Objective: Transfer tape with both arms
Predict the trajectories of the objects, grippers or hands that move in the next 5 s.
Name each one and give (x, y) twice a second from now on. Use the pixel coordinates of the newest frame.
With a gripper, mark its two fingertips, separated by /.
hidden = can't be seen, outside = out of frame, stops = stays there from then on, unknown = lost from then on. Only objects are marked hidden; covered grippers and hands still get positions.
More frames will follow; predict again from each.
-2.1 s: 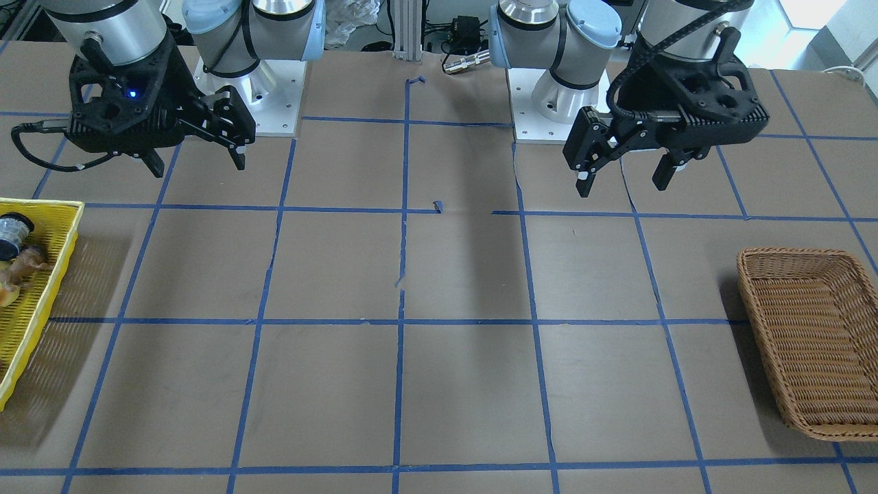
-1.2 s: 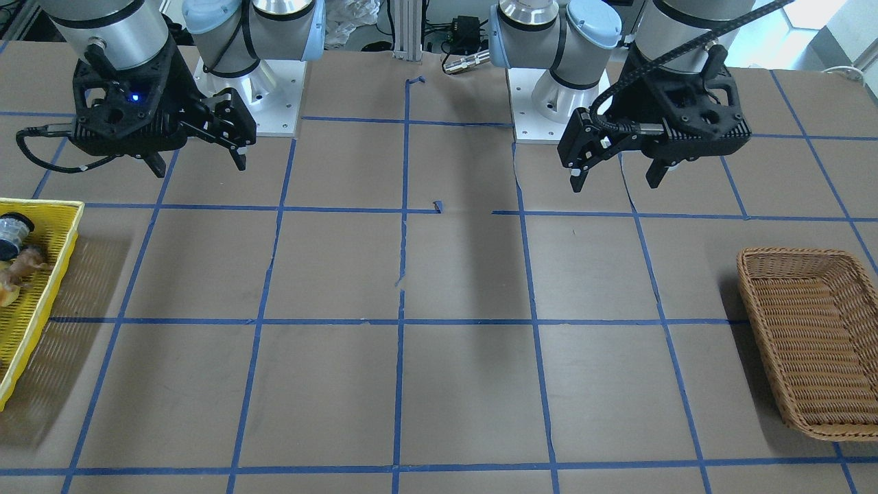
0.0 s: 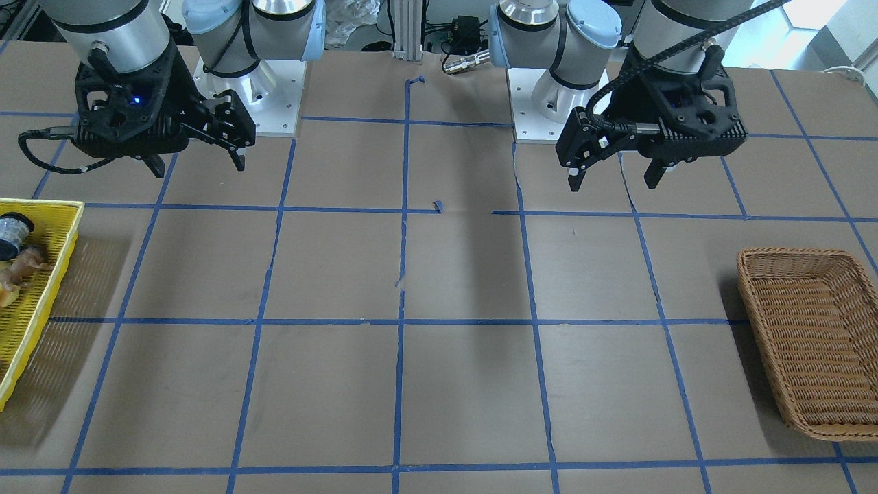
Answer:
robot's right gripper: (238, 166)/(164, 172) (218, 169)/(142, 170) (231, 176)/(158, 179) (128, 209)/(53, 220) outside outside outside outside outside (24, 276)/(7, 279) (267, 310)/(253, 310)

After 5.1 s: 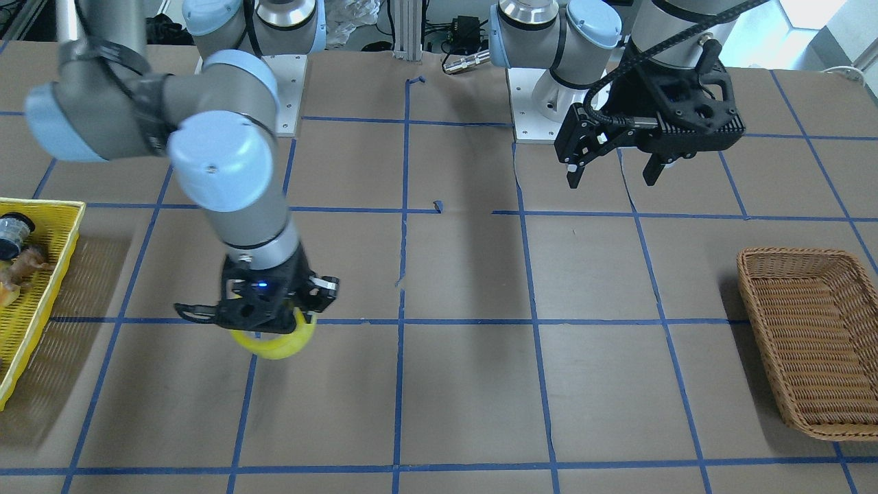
yellow tape roll: (273, 324) (346, 324) (395, 323) (398, 322) (399, 321) (399, 321) (399, 321) (399, 321) (434, 323) (550, 329) (667, 335)
robot's left gripper: (643, 182)/(574, 184) (643, 181)/(574, 184) (644, 180)/(575, 183) (646, 181)/(577, 184) (637, 201)/(569, 205) (539, 278)/(481, 282) (460, 314)/(410, 316) (445, 325)/(403, 327) (435, 322)/(421, 323) (476, 332)/(464, 333) (654, 347)/(640, 347)
robot's right gripper: (304, 316)/(290, 315) (406, 330)/(395, 328) (429, 324)/(416, 320) (433, 321)/(382, 308) (307, 304)/(245, 292) (201, 238)/(128, 229) (207, 214)/(133, 207) (208, 196)/(134, 190) (209, 189)/(135, 183) (215, 188)/(140, 182) (217, 188)/(143, 183)

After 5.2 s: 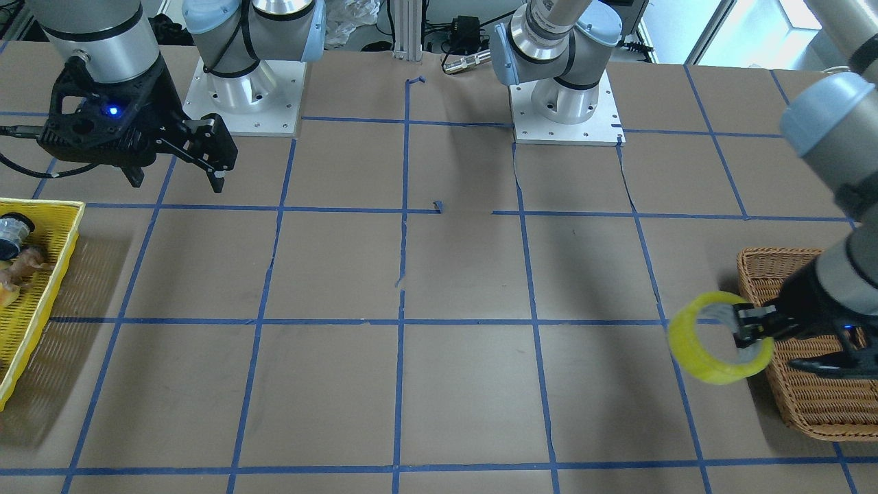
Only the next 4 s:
yellow tape roll: (720, 338) (830, 313) (836, 321) (831, 334) (826, 344) stops
robot's left gripper: (747, 342)/(732, 342) (875, 323)/(862, 320) (868, 331)/(857, 328) (857, 353)/(845, 350) (868, 363)/(832, 354) (840, 354)/(786, 343) (722, 308)/(660, 304) (640, 225)/(577, 227) (632, 183)/(566, 184)

